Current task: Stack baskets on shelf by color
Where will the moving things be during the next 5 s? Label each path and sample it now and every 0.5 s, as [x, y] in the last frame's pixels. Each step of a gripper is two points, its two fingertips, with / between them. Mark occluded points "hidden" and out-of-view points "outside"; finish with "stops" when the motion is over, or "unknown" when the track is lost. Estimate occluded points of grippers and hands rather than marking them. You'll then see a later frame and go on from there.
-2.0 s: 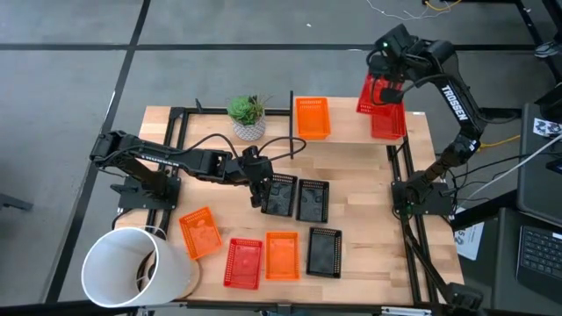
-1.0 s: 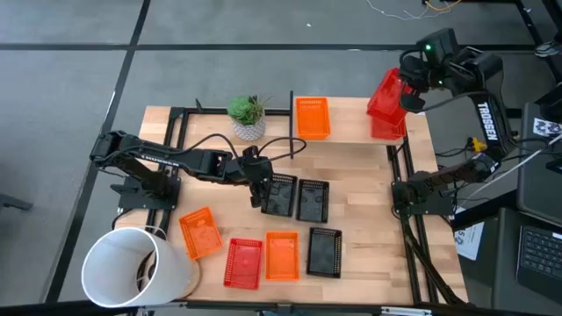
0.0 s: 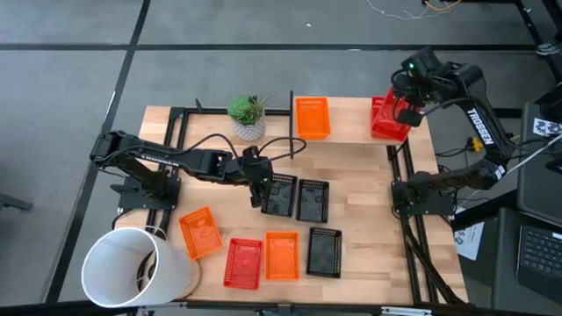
red basket: [397, 111] [396, 113] [392, 115] [389, 116] stops
orange basket: [200, 233] [200, 233] [200, 233] [200, 233] [200, 233] [200, 233] [200, 233] [201, 232] [245, 213] [271, 211] [272, 211]
orange basket: [282, 255] [282, 255] [282, 255] [282, 255] [282, 255] [282, 255] [282, 255] [282, 255] [296, 258] stops
black basket: [313, 201] [313, 201] [313, 201] [313, 201] [313, 201] [313, 201] [313, 201] [313, 201] [313, 201] [335, 197] [335, 197]
black basket: [279, 195] [279, 195] [279, 195] [279, 195] [279, 195] [279, 195] [279, 195] [279, 195] [280, 194] [301, 192] [301, 192]
robot's left gripper: [274, 172]/[276, 181] [274, 172]/[276, 181] [274, 172]/[276, 181] [274, 172]/[275, 181] [274, 172]/[275, 181] [252, 203]/[252, 211] [206, 222]/[208, 230] [212, 224]/[213, 232] [255, 214]/[255, 222] [287, 196]/[287, 204] [268, 195]/[267, 204]
robot's right gripper: [410, 95]/[410, 95] [408, 93]/[408, 93] [407, 94]/[408, 92] [407, 96]/[409, 91] [376, 124]/[379, 121] [377, 171]/[379, 168] [361, 191]/[362, 187] [361, 201]/[361, 197] [360, 208]/[360, 204] [360, 209]/[360, 205] [353, 217]/[353, 212]

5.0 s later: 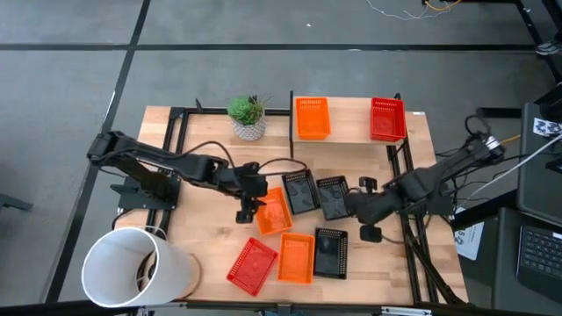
black basket: [335, 197] [335, 197] [335, 197] [335, 197] [335, 197] [335, 197] [346, 191] [353, 168] [354, 124] [352, 118] [351, 118]
robot's right gripper: [353, 217]/[353, 212] [353, 214]/[352, 210] [348, 225]/[348, 220] [339, 226]/[338, 221] [336, 218]/[336, 206] [340, 221]/[338, 209] [341, 214]/[341, 212] [351, 195]/[351, 194] [353, 141]/[353, 141] [350, 139]/[350, 139] [350, 136]/[350, 135]

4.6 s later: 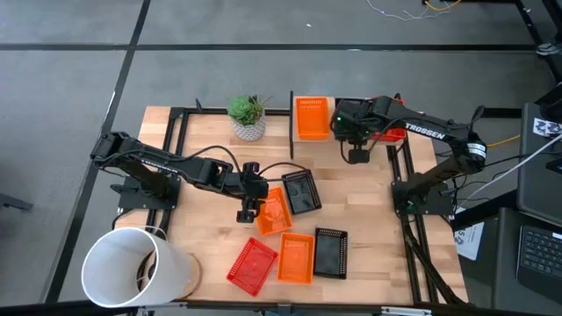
black basket: [301, 192] [301, 192] [301, 192] [301, 192] [301, 192] [301, 192] [303, 191] [306, 191] [308, 190] [328, 165] [358, 114]
robot's left gripper: [266, 192]/[265, 201] [266, 192]/[265, 201] [266, 192]/[265, 201] [266, 192]/[265, 201] [266, 192]/[266, 201] [266, 192]/[265, 201] [242, 190]/[241, 200] [240, 191]/[240, 200] [226, 184]/[227, 192] stops
robot's right gripper: [352, 139]/[352, 139] [350, 137]/[351, 134] [352, 143]/[353, 135] [353, 139]/[354, 131] [346, 158]/[348, 151] [307, 210]/[305, 202] [307, 215]/[306, 207] [308, 213]/[308, 206] [312, 210]/[312, 210] [327, 201]/[327, 201] [353, 135]/[353, 135]

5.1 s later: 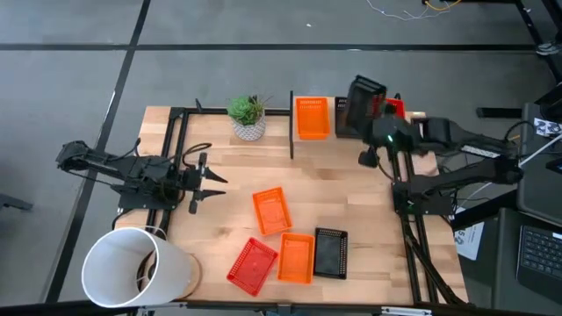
black basket: [364, 103] [359, 108] [353, 112] stops
black basket: [330, 254] [330, 254] [330, 254] [330, 254] [330, 254] [330, 254] [330, 254] [330, 254] [338, 232] [340, 211] [340, 206]
robot's right gripper: [358, 129]/[358, 129] [353, 137]/[353, 137] [354, 134]/[354, 134] [355, 135]/[356, 132] [356, 129]/[358, 120] [350, 161]/[351, 154] [342, 224]/[342, 216] [331, 248]/[331, 239] [340, 230]/[340, 222] [342, 197]/[343, 189] [341, 222]/[341, 213]

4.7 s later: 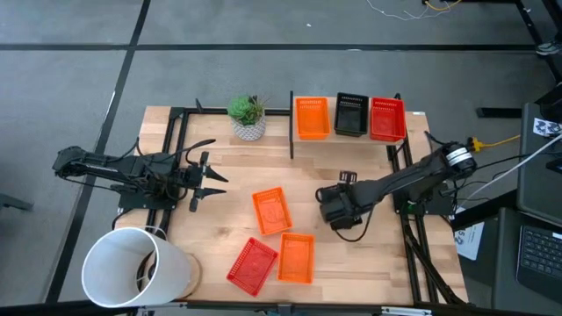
black basket: [340, 206] [340, 206] [340, 205] [343, 181] [347, 157] [350, 133] [361, 101] [355, 98] [352, 105] [357, 107] [358, 108]
robot's right gripper: [337, 203]/[338, 194] [342, 226]/[342, 217] [345, 231]/[344, 222] [341, 229]/[341, 229] [339, 215]/[339, 214] [350, 157]/[350, 157] [358, 128]/[358, 128] [354, 119]/[354, 119] [351, 124]/[351, 124] stops

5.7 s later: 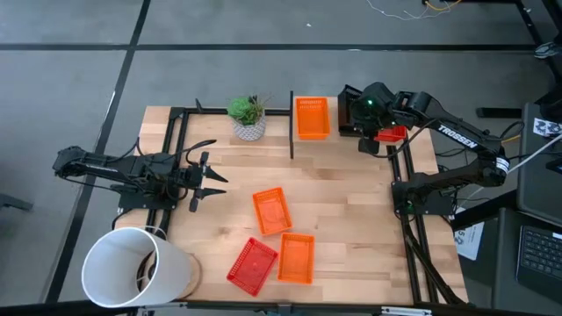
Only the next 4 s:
robot's right gripper: [355, 129]/[356, 125] [356, 130]/[356, 126] [343, 116]/[343, 112] [348, 113]/[349, 110] [346, 117]/[347, 114] [339, 119]/[340, 116] [341, 123]/[341, 119] [350, 137]/[351, 134] [347, 159]/[348, 156]

